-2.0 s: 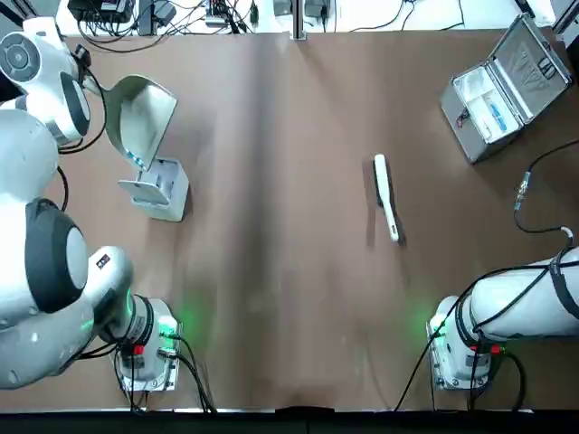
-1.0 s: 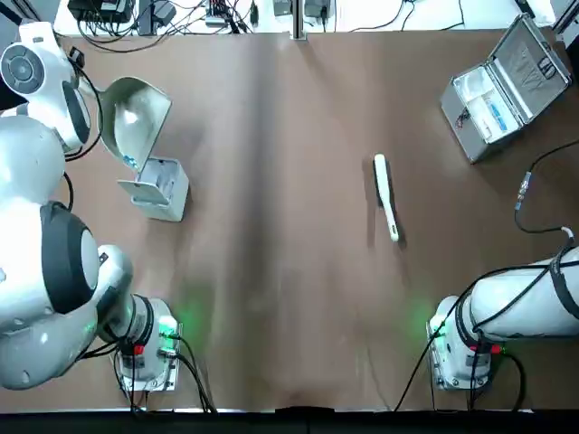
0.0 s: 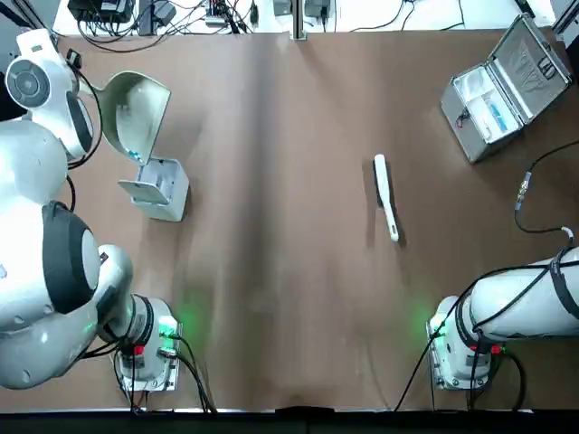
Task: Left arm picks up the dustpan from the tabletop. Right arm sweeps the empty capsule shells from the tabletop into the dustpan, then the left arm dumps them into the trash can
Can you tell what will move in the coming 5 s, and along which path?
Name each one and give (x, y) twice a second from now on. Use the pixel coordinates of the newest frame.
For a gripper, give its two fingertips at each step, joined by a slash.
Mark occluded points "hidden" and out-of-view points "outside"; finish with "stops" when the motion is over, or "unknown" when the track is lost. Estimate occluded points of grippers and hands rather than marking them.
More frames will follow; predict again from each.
pale green dustpan: (128, 112) (127, 115) (126, 118) (127, 118) (129, 120) (130, 122) (130, 124) (131, 124) (133, 126) (136, 128) (130, 118)
blue and white capsule shell: (130, 153) (128, 155) (127, 157) (128, 159) (132, 166) (134, 170) hidden hidden hidden hidden hidden
blue and white capsule shell: (137, 156) (134, 158) (133, 160) (133, 163) (136, 171) (138, 176) hidden hidden hidden hidden hidden
left gripper: (81, 89)/(87, 82) (81, 91)/(86, 84) (80, 93)/(86, 86) (81, 93)/(87, 86) (85, 94)/(91, 86) (88, 95)/(94, 87) (88, 96)/(94, 88) (89, 95)/(95, 88) (90, 95)/(97, 88) (92, 97)/(98, 90) (82, 84)/(89, 77)

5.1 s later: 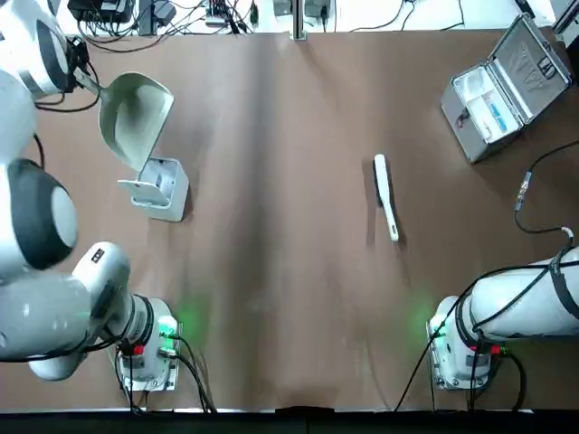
pale green dustpan: (129, 116) (118, 101) (120, 99) (124, 98) (129, 106) (131, 113) (134, 119) stops
left gripper: (81, 82)/(87, 75) (72, 75)/(78, 68) (77, 82)/(82, 74) (83, 90)/(87, 82) (91, 102)/(95, 93) (93, 109)/(97, 100) (97, 115)/(100, 106) (94, 114)/(100, 93) (81, 84)/(98, 64) (72, 64)/(98, 47) outside

